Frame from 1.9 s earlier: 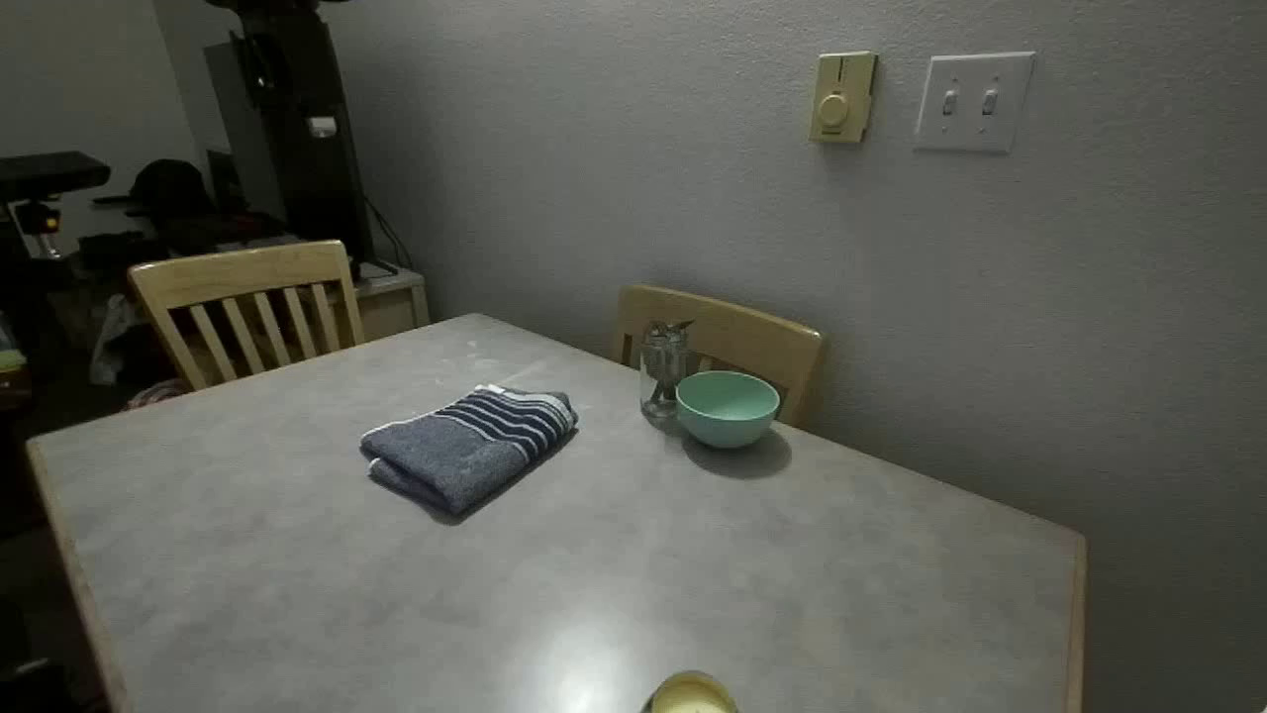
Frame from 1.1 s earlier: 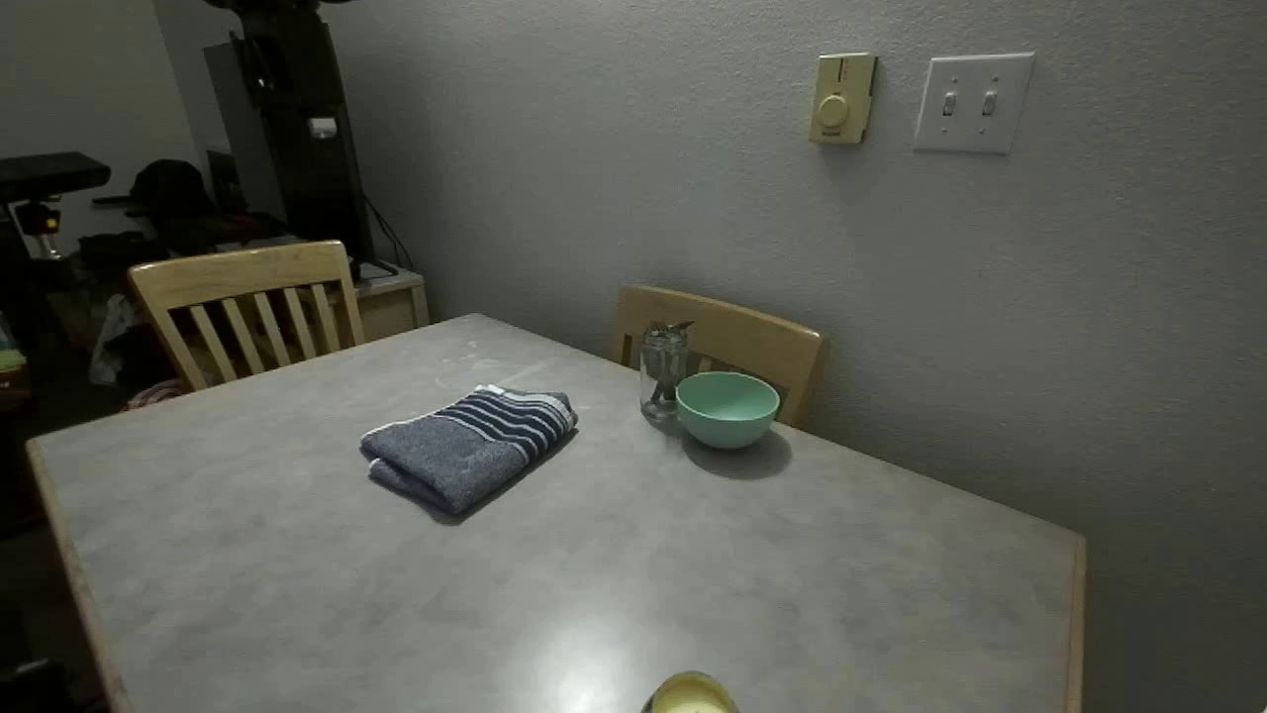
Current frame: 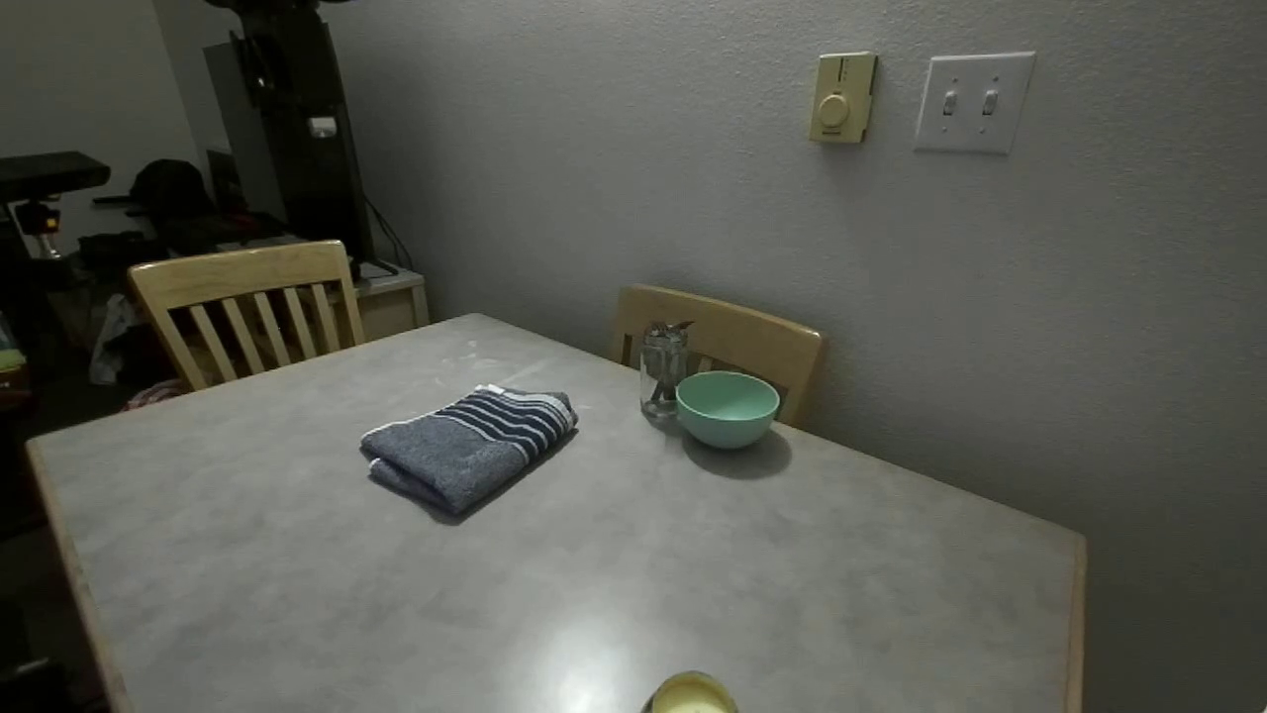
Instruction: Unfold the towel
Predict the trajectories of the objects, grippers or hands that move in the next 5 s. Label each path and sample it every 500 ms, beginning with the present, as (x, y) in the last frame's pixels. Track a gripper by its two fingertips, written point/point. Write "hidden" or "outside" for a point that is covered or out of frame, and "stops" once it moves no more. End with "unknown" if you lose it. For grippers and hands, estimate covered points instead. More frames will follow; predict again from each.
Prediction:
gripper: (334, 166)/(299, 161) (338, 172)/(302, 167) (382, 278)/(331, 265) (392, 287)/(341, 276) (401, 314)/(350, 312) (408, 318)/(356, 317) (404, 348)/(349, 345) (407, 363)/(350, 361) (391, 377)/(334, 377) (386, 391)/(338, 396) (397, 386)/(360, 391)

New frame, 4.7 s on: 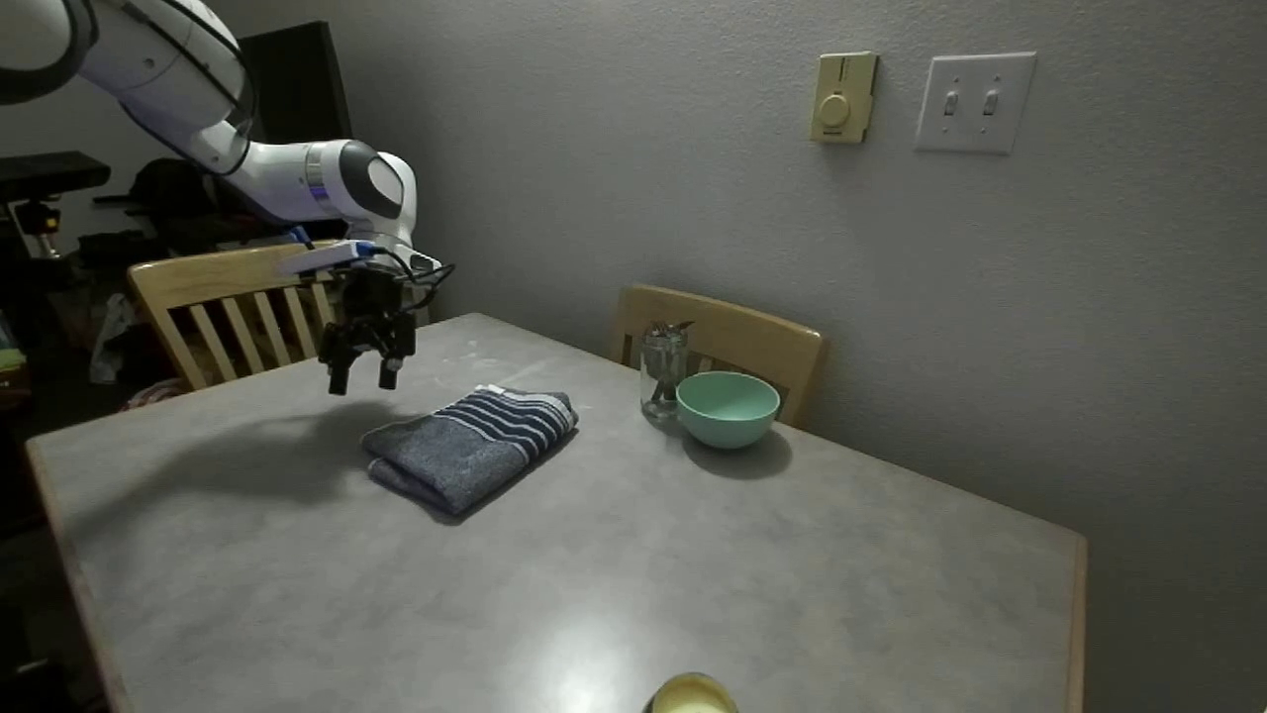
gripper: (387, 388)/(341, 393) (404, 391)/(375, 394) (411, 412)/(399, 416) (420, 419)/(396, 419) (388, 430)/(358, 430) (394, 429)/(369, 439) (400, 432)/(379, 445) (399, 430)/(378, 443) (399, 431)/(378, 443) (403, 427)/(380, 439) (397, 410)/(372, 422)

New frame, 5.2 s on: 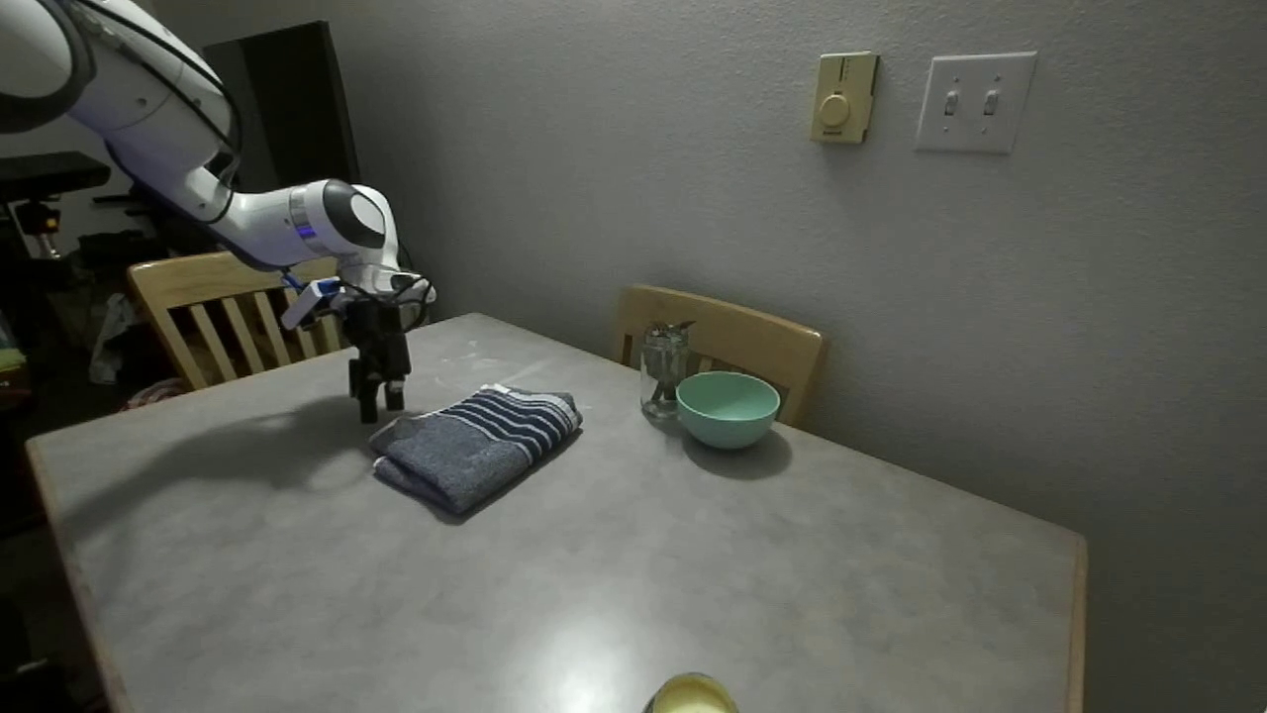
blue towel with white stripes: (475, 448) (475, 448) (482, 449) (488, 451) (489, 452) (478, 446) (462, 429) (457, 422) (454, 413) (459, 420) (466, 434)
gripper: (396, 408)/(371, 420) (421, 417)/(395, 431) (441, 414)/(416, 431) (443, 425)/(425, 437) (429, 436)/(425, 439) (419, 430)/(417, 431) (409, 401)/(406, 402) (409, 391)/(406, 392) (420, 360)/(417, 361) (455, 364)/(452, 366) (505, 395)/(502, 397)

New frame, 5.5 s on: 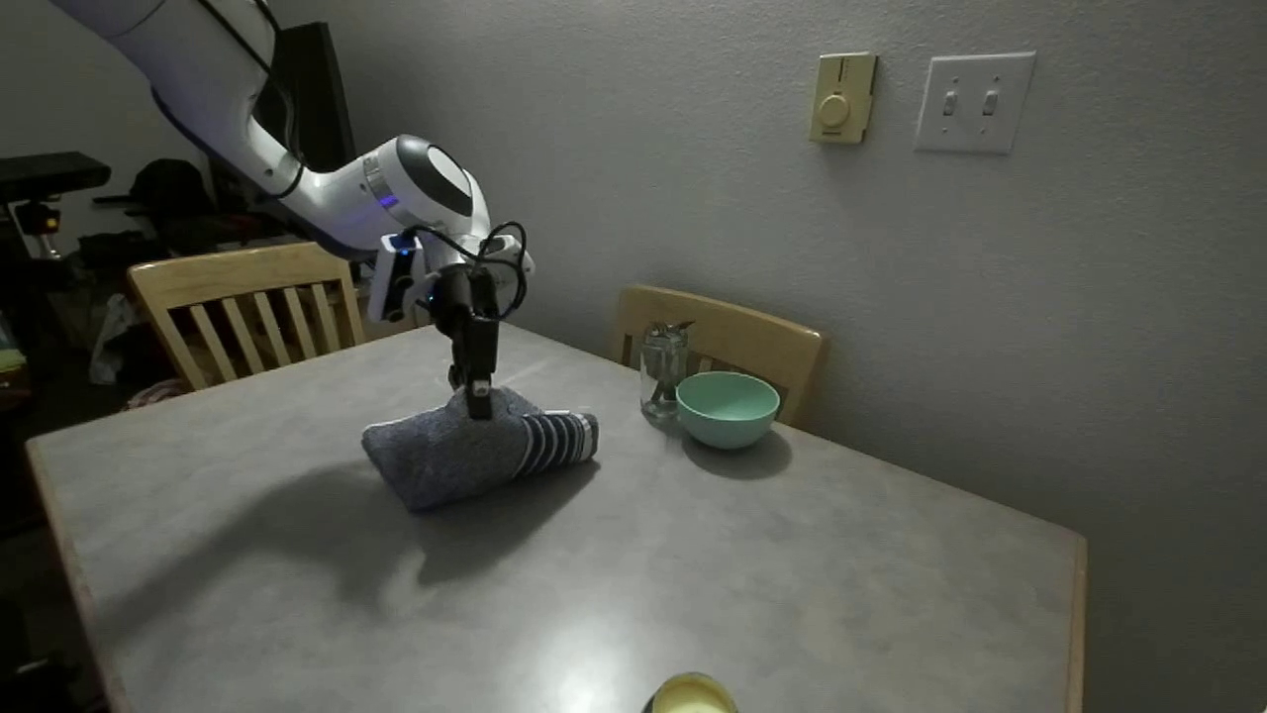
blue towel with white stripes: (473, 448) (492, 487) (501, 491) stops
gripper: (483, 417)/(481, 420) (438, 409)/(438, 428) (391, 373)/(382, 406) (389, 398)/(369, 423) (403, 386)/(389, 411) (409, 375)/(407, 399) (406, 392)/(406, 413) (443, 466)/(463, 469) (449, 491)/(475, 490) (459, 468)/(501, 470) (486, 482)/(538, 479)

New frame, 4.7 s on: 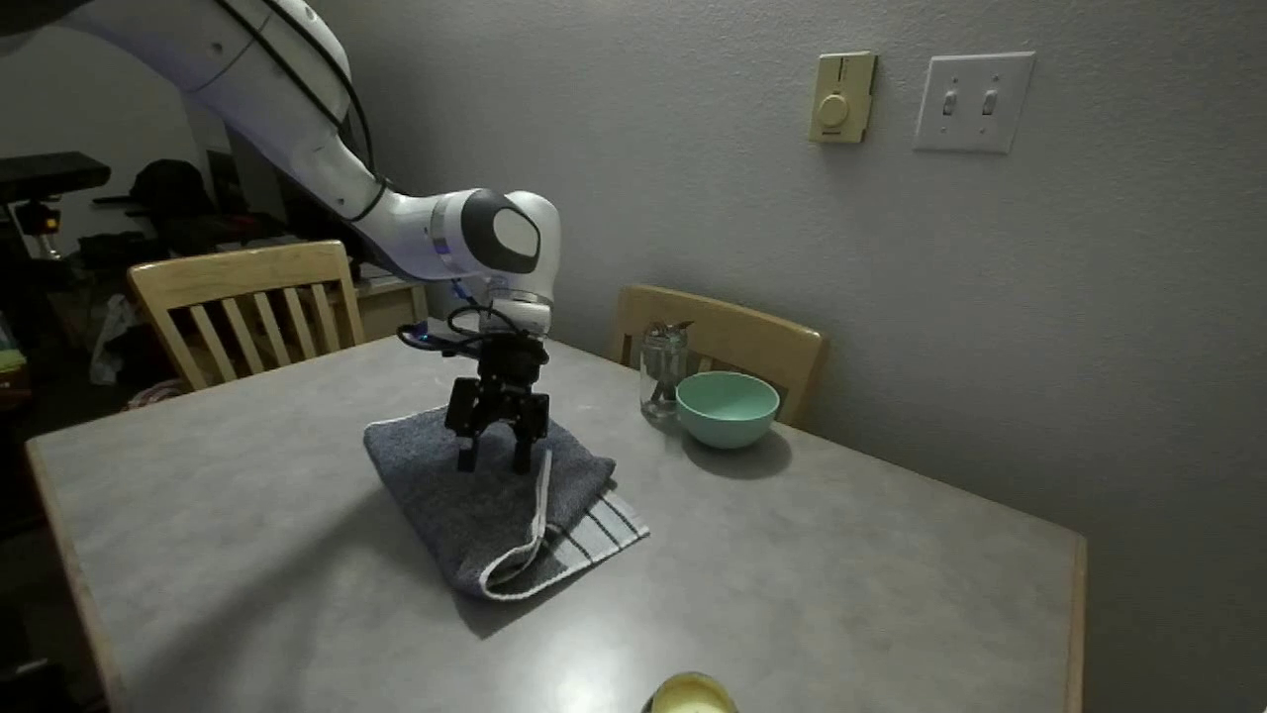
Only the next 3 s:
gripper: (471, 471)/(519, 470) (487, 481)/(540, 478) (510, 481)/(569, 473) (528, 504)/(596, 489) (523, 513)/(597, 498) (523, 446)/(588, 435) (521, 373)/(580, 369)

